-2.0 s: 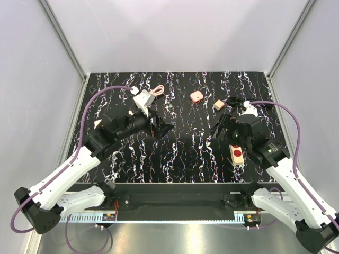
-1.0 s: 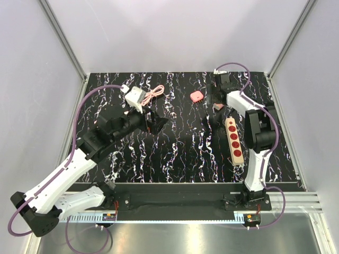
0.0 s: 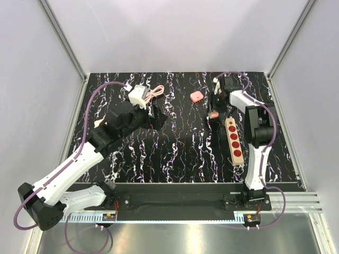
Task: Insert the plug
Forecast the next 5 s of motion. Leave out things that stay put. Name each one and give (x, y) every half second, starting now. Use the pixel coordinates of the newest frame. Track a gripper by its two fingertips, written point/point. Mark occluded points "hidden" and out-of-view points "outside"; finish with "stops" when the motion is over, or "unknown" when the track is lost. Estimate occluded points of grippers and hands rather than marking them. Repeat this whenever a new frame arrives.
small peach cube plug: (213, 114) (196, 148) (200, 152) (201, 156) (201, 156) hidden hidden hidden (181, 143) (183, 147) (183, 149)
robot's left gripper: (149, 111)/(166, 116) (144, 112)/(163, 115) (148, 121)/(165, 125) (163, 128)/(176, 137) (193, 145)/(201, 158) (195, 146)/(202, 160) (197, 151)/(201, 158) (185, 146)/(189, 152) (177, 141)/(182, 149) (180, 145)/(184, 153) (179, 148)/(183, 156)
robot's right gripper: (208, 112)/(215, 112) (192, 149)/(200, 148) (194, 151)/(204, 150) (197, 144)/(213, 145) (225, 119)/(241, 125) (235, 117)/(251, 123) (234, 121)/(249, 125) (223, 129)/(234, 131) (203, 140)/(208, 143) (187, 144)/(192, 148) (181, 144)/(186, 147)

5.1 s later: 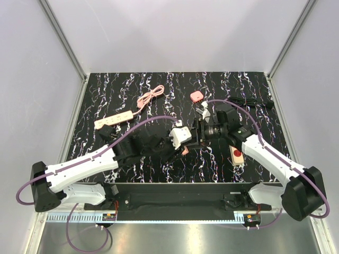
small peach cube plug: (183, 150) (184, 151) (211, 132) (233, 127) (235, 127) (234, 128) (234, 126) (234, 123) (233, 125) stops
robot's left gripper: (179, 148)/(183, 156) (179, 142)/(187, 161) (172, 113)/(186, 131) (167, 118)/(182, 130) (162, 118)/(178, 127) stops
robot's right gripper: (180, 145)/(185, 148) (183, 149)/(185, 150) (211, 125)/(216, 126) (233, 124)/(238, 124) (234, 124)/(239, 123) (231, 126)/(235, 125) (232, 126)/(236, 126) (232, 121)/(237, 120) (231, 124)/(236, 123) stops

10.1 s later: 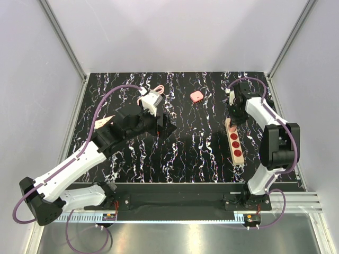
small peach cube plug: (232, 128) (232, 127) (233, 126) (233, 126) (233, 126) (230, 116) (227, 104) (226, 103) (226, 103) hidden hidden
flat pink square plug: (197, 96) (197, 96) (197, 96) (197, 96) (197, 96) (197, 96) (197, 96) (197, 96) (196, 97) (194, 106) (192, 124)
beige power strip with red sockets: (234, 141) (235, 141) (236, 141) (236, 141) (236, 140) (233, 130) (229, 118) (229, 118) (229, 118) hidden (229, 118)
robot's left gripper: (161, 117)/(176, 127) (160, 117)/(176, 127) (160, 117)/(176, 127) (161, 117)/(176, 127) (160, 117)/(176, 127) (160, 117)/(176, 127) (160, 117)/(176, 127) (159, 116)/(175, 126) (157, 114)/(173, 124) (154, 113)/(170, 121) (152, 114)/(168, 118)
robot's right gripper: (233, 126)/(235, 126) (234, 126)/(235, 125) (234, 125)/(236, 125) (227, 125)/(241, 120) (226, 131)/(238, 129) (224, 112)/(232, 111) (220, 102)/(235, 100) (197, 88)/(211, 82) (192, 100)/(203, 94) (191, 102)/(200, 96) (189, 137)/(198, 130)

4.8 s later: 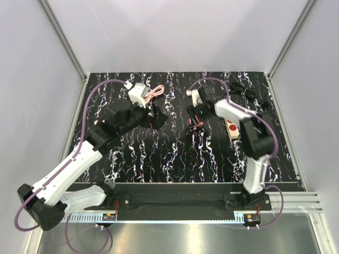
flat pink square plug: (195, 122) (183, 130) (185, 124) (186, 123) (186, 129) (182, 145) (176, 161) (178, 161) (180, 157) (180, 152) (178, 151)
robot's left gripper: (151, 111)/(168, 117) (162, 121)/(172, 121) (171, 126)/(177, 125) (180, 126)/(184, 126) (185, 126)/(186, 126) (178, 143)/(179, 144) (172, 160)/(171, 161) (174, 158)/(174, 160) (176, 148)/(175, 158) (180, 145)/(179, 149) (177, 149)/(177, 150)
robot's right gripper: (193, 125)/(202, 119) (183, 138)/(190, 129) (182, 131)/(191, 124) (183, 131)/(192, 125) (183, 133)/(194, 126) (188, 151)/(196, 139) (185, 159)/(186, 150) (179, 160)/(181, 157) (184, 157)/(184, 157) (183, 149)/(184, 148) (179, 155)/(182, 147)

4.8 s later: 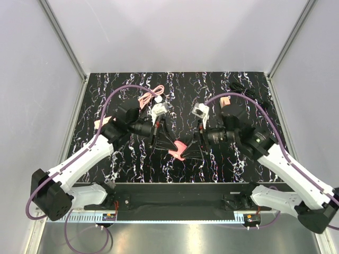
flat pink square plug: (178, 150) (178, 151) (177, 151) (177, 152) (185, 147) hidden hidden (232, 117) stops
robot's left gripper: (178, 147)/(178, 149) (177, 149)/(177, 150) (178, 148)/(178, 149) (177, 148)/(177, 150) (174, 135)/(176, 146) (153, 117)/(168, 121) (149, 118)/(164, 123) stops
robot's right gripper: (181, 156)/(185, 147) (178, 157)/(181, 152) (176, 156)/(178, 152) (176, 157)/(176, 156) (180, 154)/(182, 152) (224, 130)/(227, 130) (233, 124)/(236, 123) (230, 118)/(233, 118) stops

